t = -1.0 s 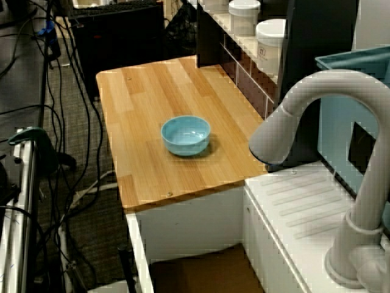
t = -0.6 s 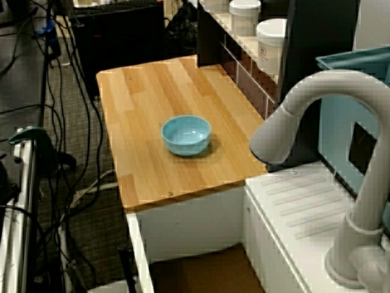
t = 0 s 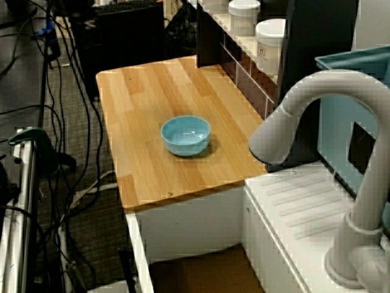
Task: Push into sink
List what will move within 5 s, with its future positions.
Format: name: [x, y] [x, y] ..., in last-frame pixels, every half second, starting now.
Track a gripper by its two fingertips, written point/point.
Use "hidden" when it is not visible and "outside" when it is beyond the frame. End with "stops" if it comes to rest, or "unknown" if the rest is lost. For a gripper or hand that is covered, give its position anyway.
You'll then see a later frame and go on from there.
light blue bowl: [186, 136] [186, 136] [186, 136] [186, 136] [186, 136] [186, 136] [186, 136] [187, 138] [205, 193] [229, 263] [239, 288]
black robot gripper: [90, 48]/[79, 34] [133, 44]/[118, 30] [149, 48]/[134, 33] [150, 61]/[136, 44] [145, 73]/[131, 55] [159, 90]/[144, 72] [174, 97]/[158, 78] [179, 117]/[165, 97] [175, 152]/[162, 128] [176, 179]/[165, 150] [177, 186]/[165, 156]

